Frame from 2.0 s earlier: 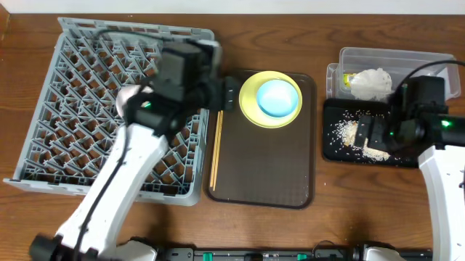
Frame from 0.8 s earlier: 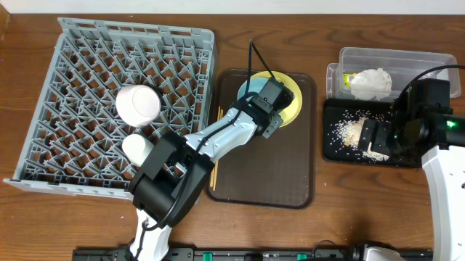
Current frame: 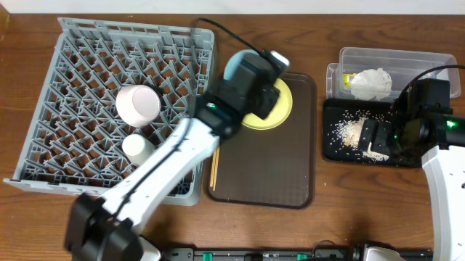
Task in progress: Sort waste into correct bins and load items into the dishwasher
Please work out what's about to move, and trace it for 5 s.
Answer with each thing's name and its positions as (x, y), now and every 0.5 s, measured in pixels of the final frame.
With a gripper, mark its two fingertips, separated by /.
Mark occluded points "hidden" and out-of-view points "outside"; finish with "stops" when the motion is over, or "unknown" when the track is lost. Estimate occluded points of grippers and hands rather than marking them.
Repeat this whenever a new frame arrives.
light blue bowl: (242, 69) (197, 64) (163, 72) (162, 71) (177, 67) (174, 68) (167, 78) (162, 86) hidden (162, 87) (162, 87)
robot's left gripper: (267, 84)/(268, 84) (204, 60)/(204, 60) (166, 67)/(166, 65) (161, 64)/(161, 64) (184, 62)/(184, 62) (177, 64)/(177, 63) (157, 79)/(157, 71) (138, 80)/(148, 64) (185, 132)/(217, 127) (213, 151)/(246, 148) (220, 158)/(251, 156)

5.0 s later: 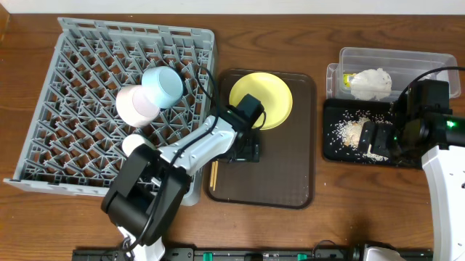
yellow plate: (261, 101) (261, 101) (261, 101) (261, 101) (261, 101) (261, 101) (261, 101) (261, 101) (279, 101) stops
wooden chopstick: (218, 150) (217, 150) (217, 150) (218, 150) (220, 150) (220, 150) (221, 150) (228, 150) (238, 149) (217, 136) (193, 121)
robot's left gripper: (220, 158)/(251, 156) (219, 157)/(250, 155) (214, 152)/(245, 151) (216, 156)/(246, 155) (217, 152)/(247, 151) (219, 152)/(250, 152) (220, 152)/(251, 151) (221, 156)/(250, 155) (237, 158)/(238, 158) (215, 131)/(216, 131) (189, 126)/(194, 126)

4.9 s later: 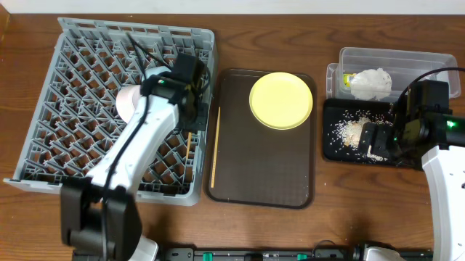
yellow plate: (281, 101) (281, 101) (281, 101) (281, 101) (281, 101) (281, 101) (281, 101) (281, 101) (281, 101) (281, 101) (268, 121)
wooden chopstick: (192, 119) (196, 129) stops
wooden chopstick: (216, 147) (216, 147) (216, 147) (218, 147) (226, 149) (226, 147) (213, 137) (189, 119) (196, 121) stops
robot's left gripper: (190, 124)/(191, 124) (184, 119)/(203, 119) (220, 144)/(241, 146) (215, 155)/(235, 157) (219, 156)/(233, 157) (226, 157)/(227, 157) (210, 130)/(211, 130) (182, 122)/(192, 123) (223, 95)/(247, 102) (276, 116)/(295, 132) (253, 150)/(266, 161)

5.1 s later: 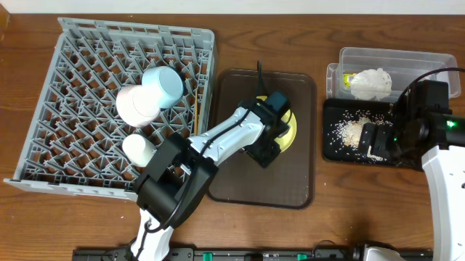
yellow plate: (265, 125) (263, 124) (260, 123) (252, 123) (252, 113) (222, 87) (201, 89) (196, 93) stops
robot's left gripper: (251, 150)/(268, 163) (278, 144)/(297, 160) (280, 146)/(284, 150) (273, 152)/(273, 152) (274, 134)/(275, 134) (231, 90)/(231, 90) (212, 83)/(213, 83) (177, 84)/(194, 77) (144, 136)/(155, 131) (142, 161)/(145, 160) (118, 200)/(163, 201)
robot's right gripper: (360, 146)/(400, 158) (360, 146)/(400, 158) (360, 146)/(400, 158) (360, 146)/(400, 158) (360, 146)/(400, 158) (360, 147)/(400, 158) (360, 147)/(400, 159) (359, 141)/(398, 153) (317, 118)/(348, 119) (325, 132)/(355, 133) (353, 164)/(398, 165)

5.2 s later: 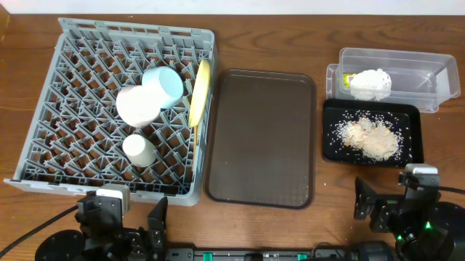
robot's left gripper: (120, 198)/(165, 201) (120, 198)/(165, 201) (121, 198)/(165, 201) (121, 198)/(165, 201) (121, 198)/(165, 201) (121, 198)/(165, 201) (121, 195)/(166, 199) (146, 161)/(183, 169) (146, 148)/(182, 154) (133, 149)/(170, 149) (133, 149)/(169, 149)
robot's right gripper: (357, 180)/(403, 182) (357, 187)/(402, 189) (354, 155)/(398, 156) (341, 144)/(385, 139) (332, 151)/(373, 146) stops

